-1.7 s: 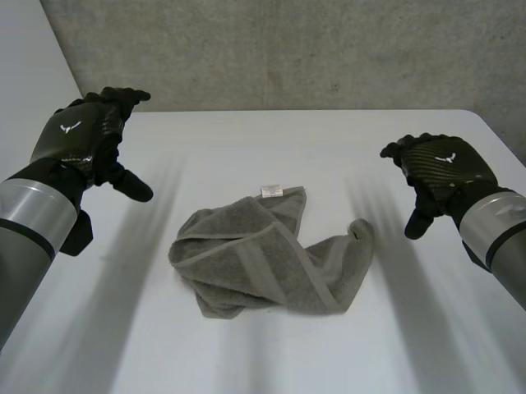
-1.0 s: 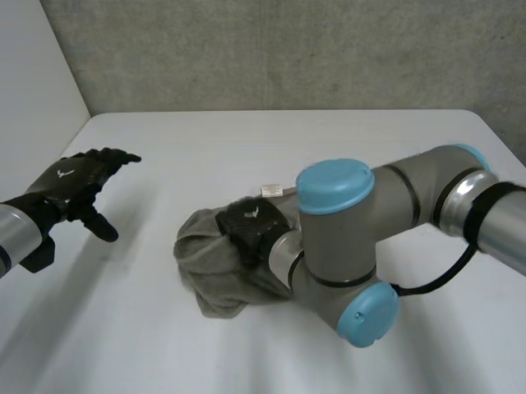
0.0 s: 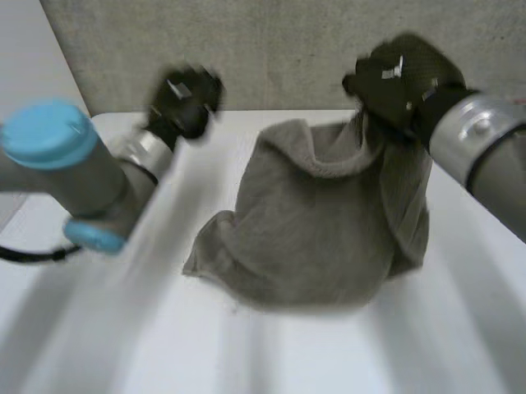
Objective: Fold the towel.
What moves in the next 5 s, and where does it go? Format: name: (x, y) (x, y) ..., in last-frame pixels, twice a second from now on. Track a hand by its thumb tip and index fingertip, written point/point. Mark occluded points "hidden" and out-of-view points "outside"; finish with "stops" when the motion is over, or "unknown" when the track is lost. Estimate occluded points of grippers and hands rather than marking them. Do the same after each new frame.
gray towel: (321, 215) (333, 195) (345, 174) (289, 195) (287, 170) (284, 145) (292, 208) (295, 215) (299, 221) (302, 217) (306, 213)
left hand: (204, 123)/(219, 97) (241, 177)/(251, 135) (278, 231)/(284, 174) (158, 117)/(170, 110) (169, 139)/(179, 129) (180, 160)/(189, 148) (191, 255)/(200, 239) (187, 252)/(198, 238) (190, 256)/(202, 236) (183, 253)/(204, 215) (175, 250)/(205, 195)
right hand: (367, 115)/(348, 90) (360, 98)/(341, 72) (352, 80)/(333, 54) (362, 193)/(346, 174) (346, 182)/(331, 162) (329, 171)/(315, 150) (352, 238)/(336, 217) (404, 247)/(387, 218) (441, 259)/(419, 211) (461, 243)/(445, 210) (482, 227)/(470, 209)

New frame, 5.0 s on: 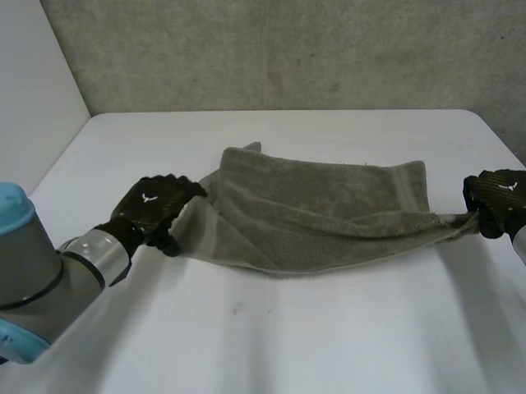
gray towel: (306, 213) (306, 215) (306, 216) (307, 217) (311, 217) (306, 235) (302, 254) (280, 127) (283, 107) (328, 155) (362, 169)
left hand: (175, 250)/(205, 195) (177, 248)/(197, 211) (180, 250)/(199, 216) (182, 254)/(202, 218) (198, 233)/(210, 217) (169, 231)/(178, 218) (139, 229)/(147, 219) outside (172, 218)/(192, 154) (200, 213)/(214, 168) (198, 189)/(206, 170)
right hand: (482, 227)/(470, 209) (475, 238)/(463, 220) (473, 243)/(460, 226) (471, 246)/(458, 230) (471, 249)/(457, 232) (463, 235)/(446, 217) (455, 221)/(435, 202) outside (385, 125)/(368, 92) (419, 77)/(403, 53) (454, 43)/(436, 20)

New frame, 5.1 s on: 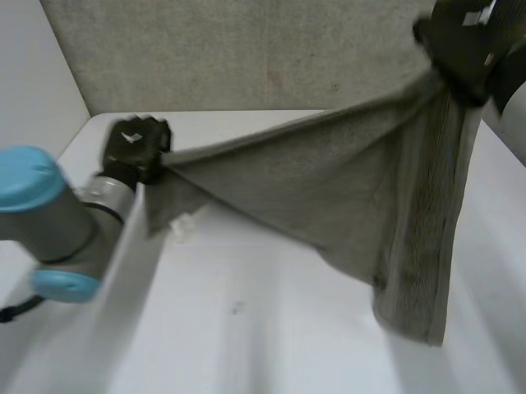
gray towel: (349, 182) (263, 259) (268, 168) (274, 129) (281, 168) (288, 207) (291, 209) (295, 224) (299, 243) (300, 253) (290, 223)
left hand: (159, 171)/(167, 154) (125, 264)/(142, 246) (143, 184)/(158, 165) (154, 154)/(167, 132) (156, 199)/(168, 171) (158, 244)/(169, 210) (171, 233)/(182, 203) (164, 240)/(176, 215) (152, 251)/(165, 231) (143, 258)/(157, 242) (147, 247)/(159, 231)
right hand: (444, 74)/(421, 39) (394, 275)/(379, 259) (391, 185)/(377, 160) (399, 151)/(385, 121) (422, 200)/(408, 174) (445, 249)/(431, 227) (456, 249)/(442, 229) (458, 251)/(443, 232) (458, 254)/(442, 235) (453, 254)/(435, 234) (427, 241)/(408, 220)

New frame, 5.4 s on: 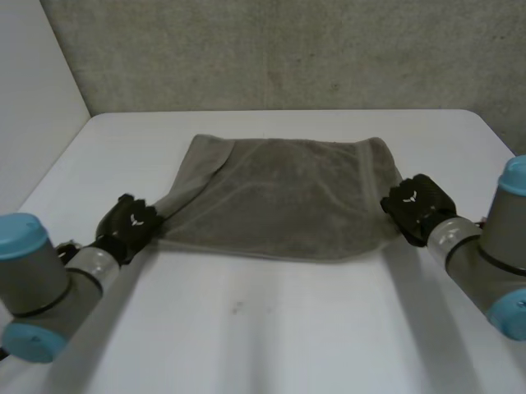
gray towel: (281, 199) (289, 248) (304, 123) (298, 85) (278, 193) (281, 211) (281, 214) (282, 184) (283, 133) (284, 82) (265, 113)
left hand: (150, 239)/(161, 223) (109, 276)/(128, 257) outside outside (133, 221)/(146, 198) (135, 245)/(151, 221) (132, 252)/(146, 233) (117, 198)/(129, 183) (95, 103)/(105, 92) (72, 8)/(81, 0) (70, 118)/(81, 98)
right hand: (405, 231)/(386, 209) (475, 256)/(449, 231) outside outside (423, 212)/(404, 186) (447, 240)/(427, 211) (445, 244)/(425, 215) outside outside outside (449, 121)/(433, 96)

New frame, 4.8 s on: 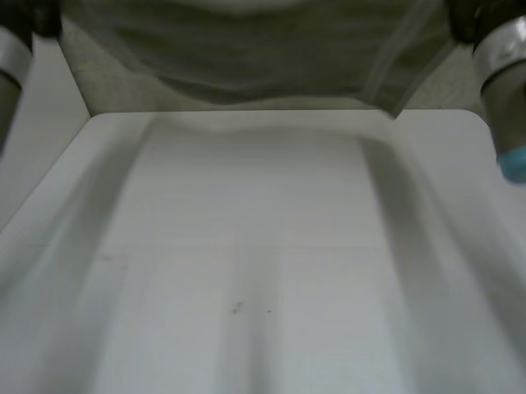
gray towel: (267, 45) (263, 216) (278, 256) (280, 241) (283, 235) (301, 238) (336, 250) (331, 250) (325, 250) (308, 250) (285, 249)
left hand: (54, 29)/(62, 8) (95, 253)/(108, 232) (115, 230)/(132, 209) (133, 213)/(165, 167) (141, 219)/(173, 149) (143, 225)/(170, 149) (139, 218)/(165, 139) (142, 222)/(169, 143) (146, 228)/(175, 150) (150, 232)/(179, 154) (152, 234)/(182, 155)
right hand: (458, 33)/(448, 8) (436, 254)/(410, 227) (448, 236)/(426, 215) (441, 208)/(420, 163) (445, 254)/(422, 199) (449, 244)/(431, 210) (384, 187)/(360, 149) (367, 199)/(352, 156) (371, 214)/(364, 184) (341, 237)/(328, 204) (277, 264)/(252, 211)

